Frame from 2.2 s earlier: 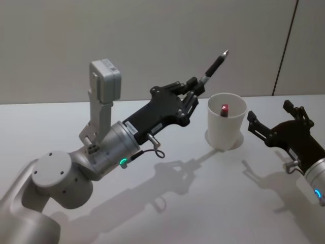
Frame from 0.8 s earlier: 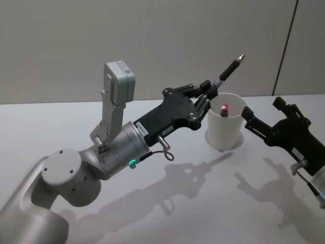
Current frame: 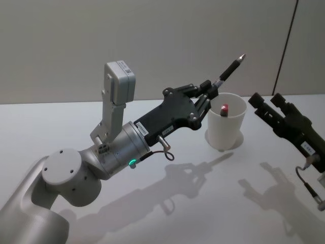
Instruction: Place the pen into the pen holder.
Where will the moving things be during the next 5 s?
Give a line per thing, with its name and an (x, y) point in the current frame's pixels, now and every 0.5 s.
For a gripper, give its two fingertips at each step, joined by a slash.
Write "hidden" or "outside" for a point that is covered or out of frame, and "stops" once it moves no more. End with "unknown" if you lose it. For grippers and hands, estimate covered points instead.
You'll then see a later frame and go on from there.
robot's right gripper: (254, 94)/(275, 94) (249, 79)/(263, 86) (230, 72)/(245, 80) (218, 65)/(235, 75) (211, 59)/(228, 71) (216, 53)/(231, 66) (216, 55)/(233, 68) (215, 56)/(232, 68) (216, 53)/(233, 65) (219, 52)/(236, 65) (221, 53)/(236, 64)

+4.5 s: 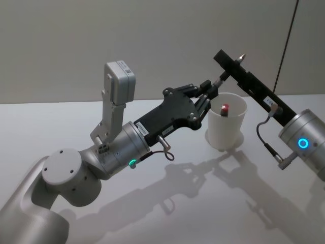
black pen with silver tip: (218, 83) (218, 83) (218, 83) (219, 83) (219, 84) (219, 84) (223, 80) (247, 63) (275, 45) (271, 56) (259, 72)
robot's left gripper: (211, 86)/(215, 89) (211, 86)/(215, 89) (211, 86)/(215, 89) (211, 86)/(215, 89) (210, 83)/(218, 90) (205, 77)/(226, 96) (201, 75)/(229, 99) stops
robot's right gripper: (219, 52)/(236, 65) (221, 53)/(236, 64) (225, 55)/(233, 61) (229, 58)/(232, 60) (229, 59)/(232, 61) (229, 59)/(232, 61) (234, 54)/(237, 55) (261, 32)/(265, 33) (285, 17)/(290, 17) (275, 32)/(281, 30) (262, 47)/(267, 46)

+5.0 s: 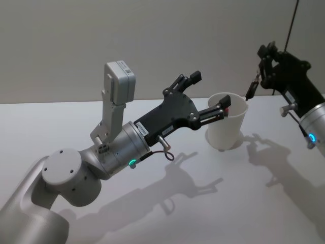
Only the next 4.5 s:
black pen with silver tip: (259, 72) (247, 89) (234, 105) (231, 113) (231, 118) (231, 123) stops
robot's left gripper: (201, 75)/(229, 99) (201, 75)/(229, 99) (201, 75)/(229, 99) (201, 75)/(229, 99) (201, 75)/(229, 99) (201, 75)/(229, 99) (191, 78)/(219, 100) (171, 82)/(201, 102) (150, 85)/(182, 102) (135, 86)/(168, 102)
robot's right gripper: (262, 47)/(267, 46) (245, 58)/(250, 57) (233, 64)/(239, 62) (221, 67)/(241, 60) (220, 65)/(250, 56) (239, 48)/(270, 42) (241, 64)/(272, 57) (245, 91)/(278, 82) (250, 112)/(284, 101) (250, 113)/(284, 102)

